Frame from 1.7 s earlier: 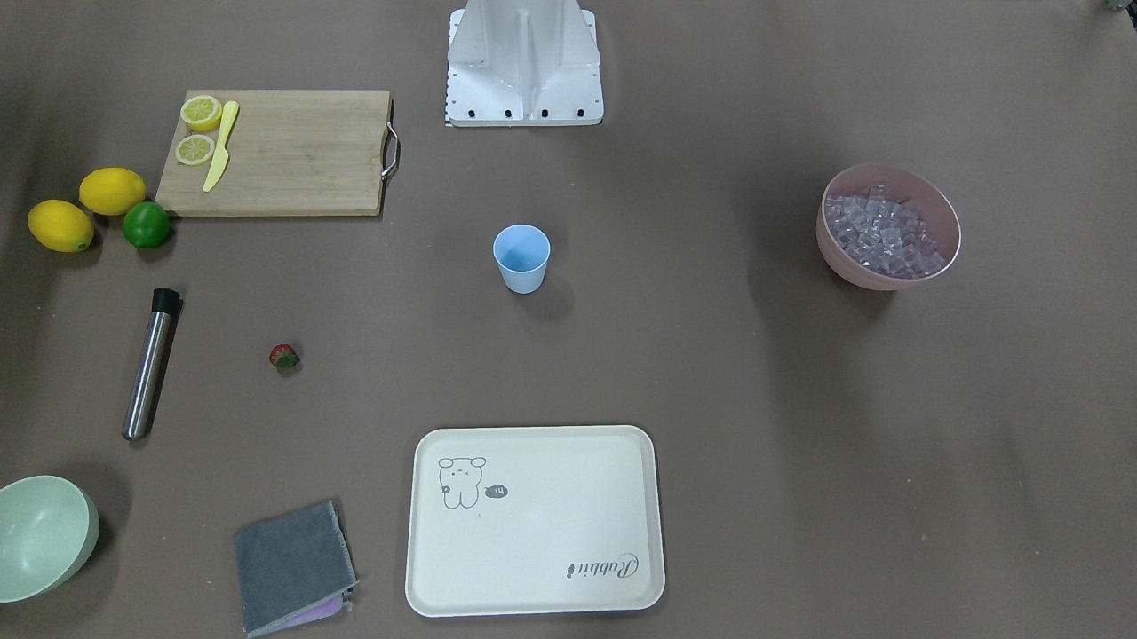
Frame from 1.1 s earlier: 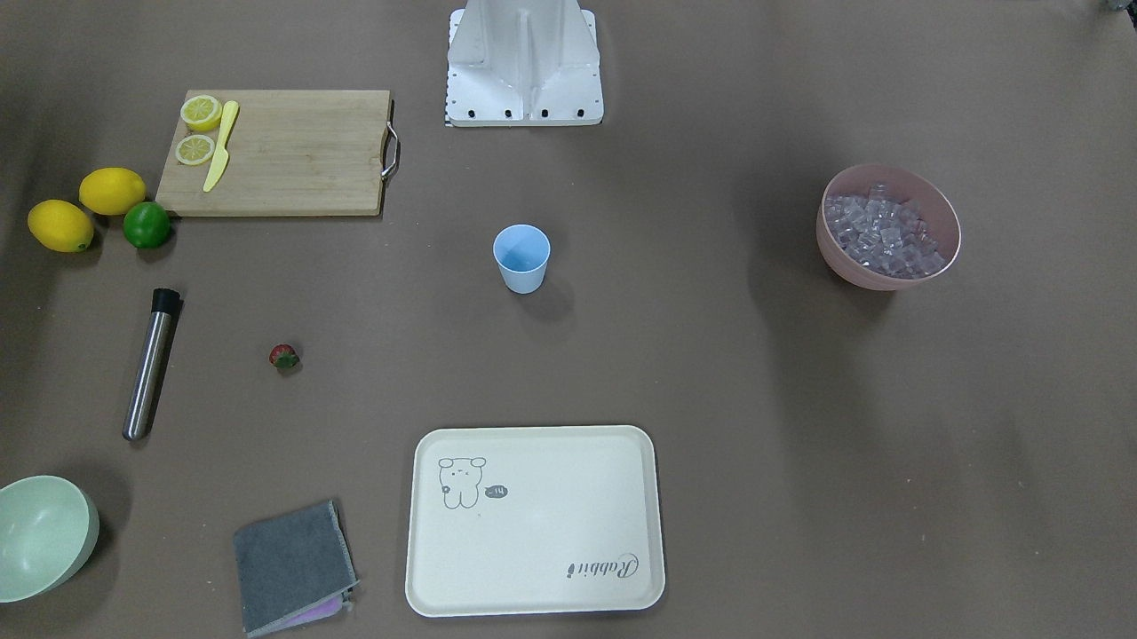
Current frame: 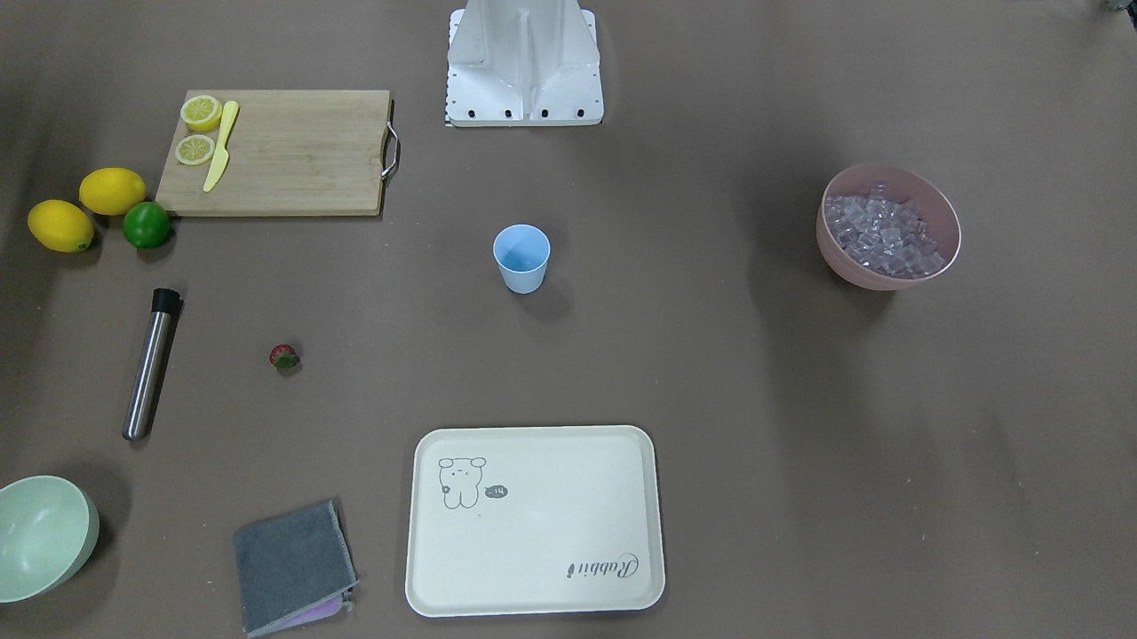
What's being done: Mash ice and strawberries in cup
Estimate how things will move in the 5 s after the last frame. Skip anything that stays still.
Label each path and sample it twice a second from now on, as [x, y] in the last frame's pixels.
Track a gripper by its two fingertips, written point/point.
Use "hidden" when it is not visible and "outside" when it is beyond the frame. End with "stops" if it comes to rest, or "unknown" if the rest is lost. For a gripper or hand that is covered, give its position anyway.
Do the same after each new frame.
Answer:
robot's left gripper: outside outside/[1122, 253] [1079, 258]/[1019, 259] [945, 253]/[893, 257] [921, 236]/[874, 242] [918, 228]/[873, 233] [912, 228]/[870, 232] [909, 231]/[868, 235] [902, 234]/[869, 237] [900, 237]/[873, 240] [894, 239]/[879, 240]

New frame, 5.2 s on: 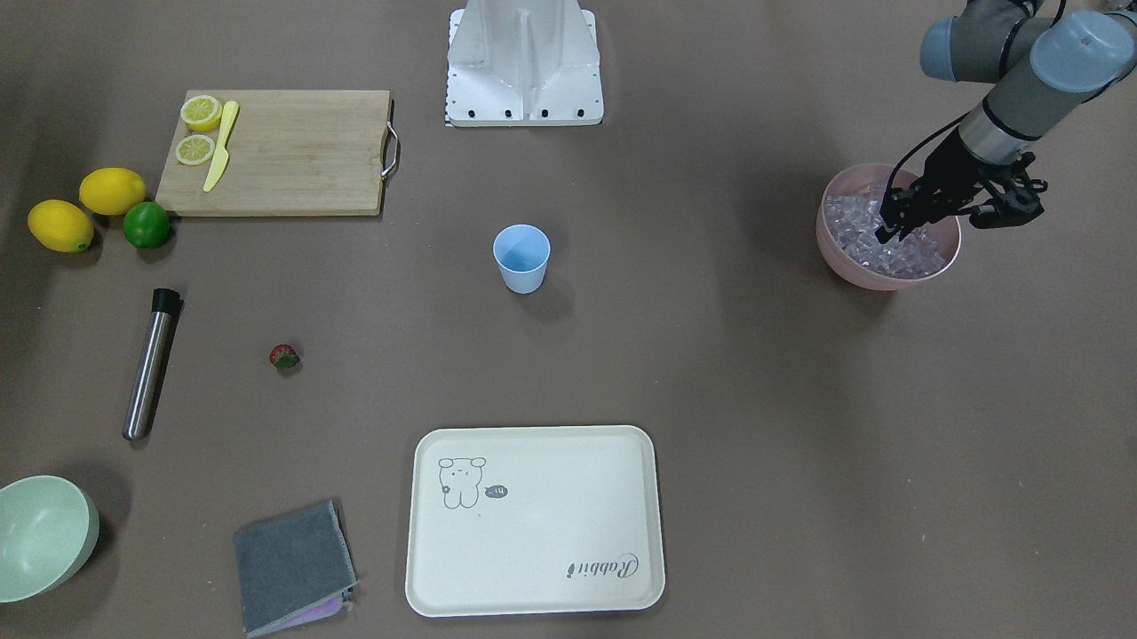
clear ice cube: [890, 236] [884, 231] [842, 252] [756, 253] [662, 248] [609, 242] [556, 235] [531, 243] [526, 261] stops
robot's left gripper: [893, 239]/[879, 240] [885, 235]/[874, 236] [850, 252]/[838, 252] [760, 263]/[746, 265] [627, 242]/[613, 244] [555, 232]/[541, 234] [538, 241]/[523, 243] [545, 238]/[512, 243] [564, 232]/[504, 239] [652, 235]/[591, 236] [776, 244]/[714, 240]

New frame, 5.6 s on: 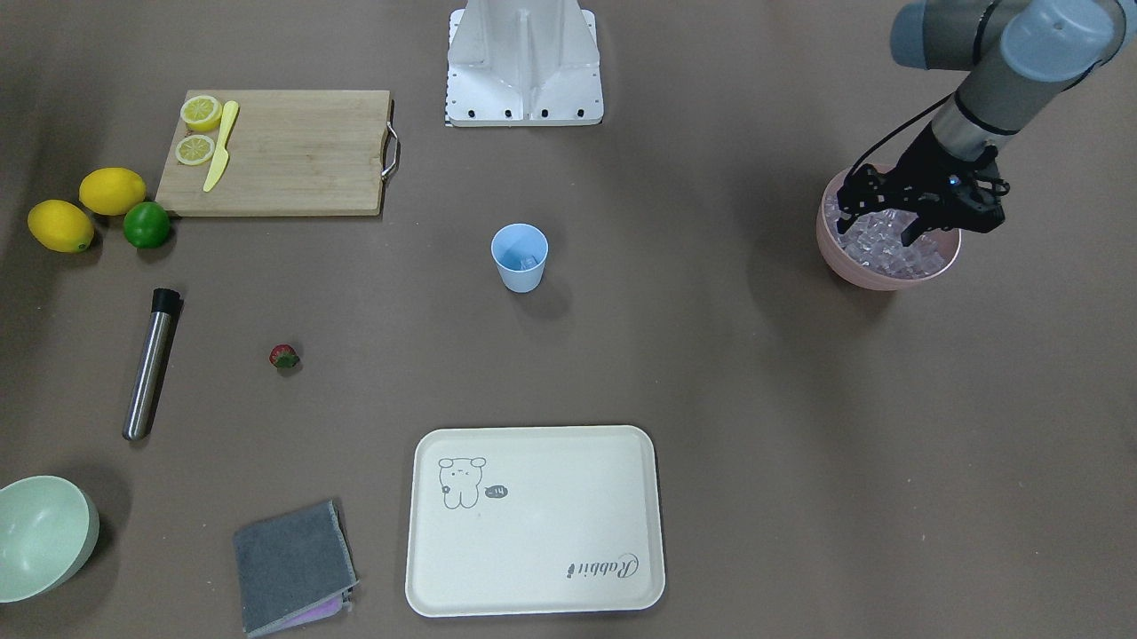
robot's left gripper: [899, 244]/[839, 232] [957, 227]/[900, 213] [945, 229]/[894, 216] [899, 227]/[850, 213] [873, 226]/[832, 212] [870, 225]/[833, 212] [866, 223]/[838, 214] [868, 222]/[843, 214] [863, 221]/[841, 214] stops

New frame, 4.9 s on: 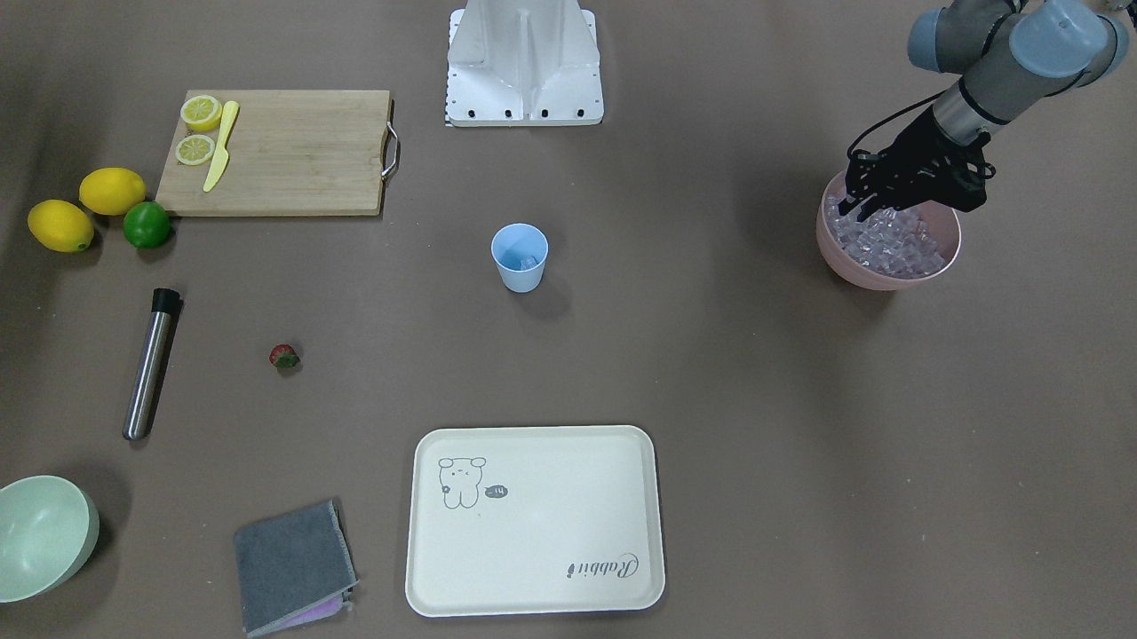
clear ice cube: [851, 215] [820, 220] [789, 226] [683, 228] [580, 231] [534, 236] [527, 244] [520, 254] [515, 263] stops
robot's left gripper: [856, 219]/[841, 213] [858, 210]/[844, 205] [813, 231]/[797, 226] [693, 239]/[674, 236] [576, 241]/[556, 241] [536, 248]/[517, 249] [541, 247]/[511, 248] [607, 238]/[543, 235] [723, 237]/[660, 228] [843, 234]/[784, 219] [935, 222]/[879, 204]

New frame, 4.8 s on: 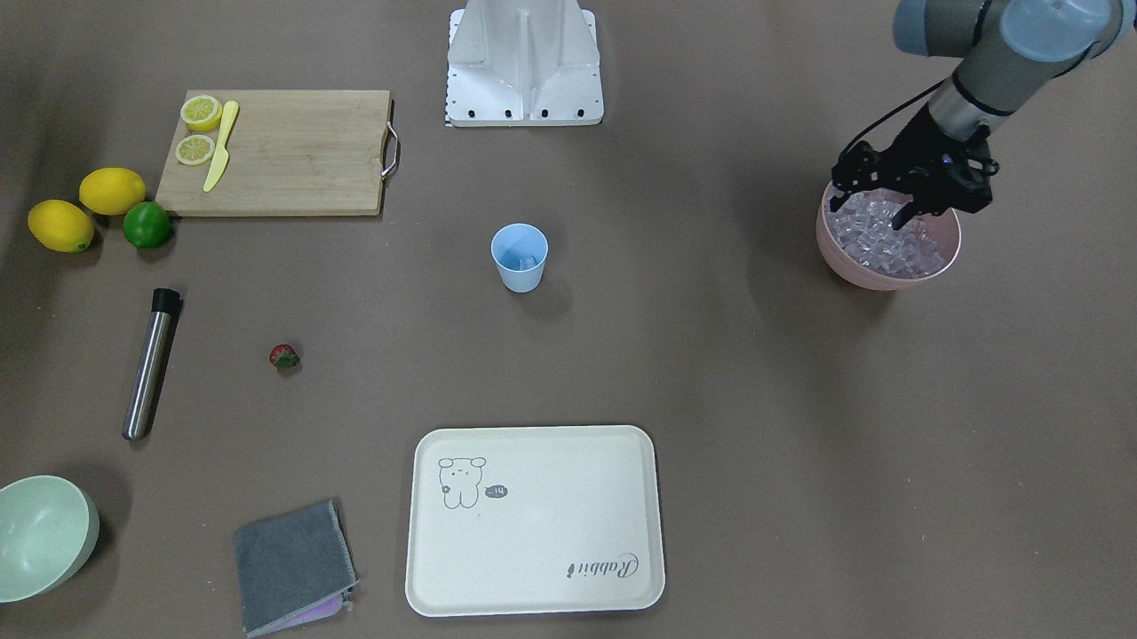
robot's left gripper: [902, 226]/[845, 209] [946, 220]/[891, 201] [945, 220]/[894, 201] [916, 223]/[878, 204] [912, 224]/[876, 205] [914, 220]/[883, 202] stops

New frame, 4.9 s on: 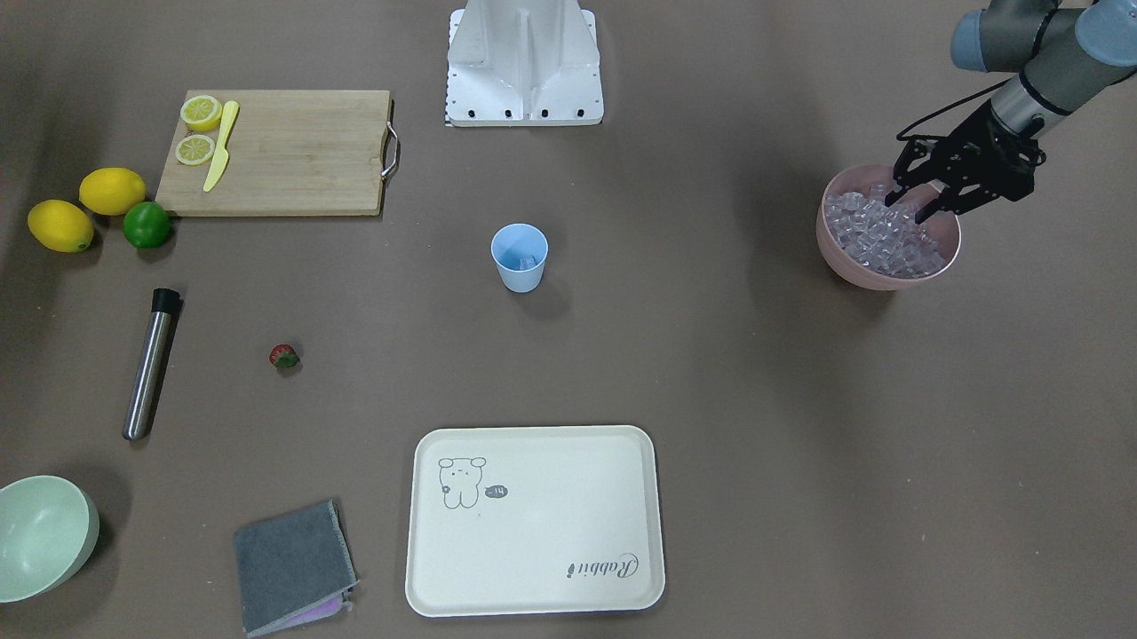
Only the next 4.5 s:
clear ice cube: [883, 209] [883, 209] [883, 209] [883, 209] [883, 209] [881, 209] [880, 209] [865, 215] [839, 225] [815, 234]
robot's left gripper: [915, 220]/[887, 204] [901, 223]/[873, 208] [891, 226]/[864, 211] [892, 219]/[866, 204] [892, 216]/[868, 203] [889, 218]/[868, 206] [884, 215]/[871, 209] [877, 207]/[866, 201] [868, 225]/[856, 218] [796, 248]/[782, 242]

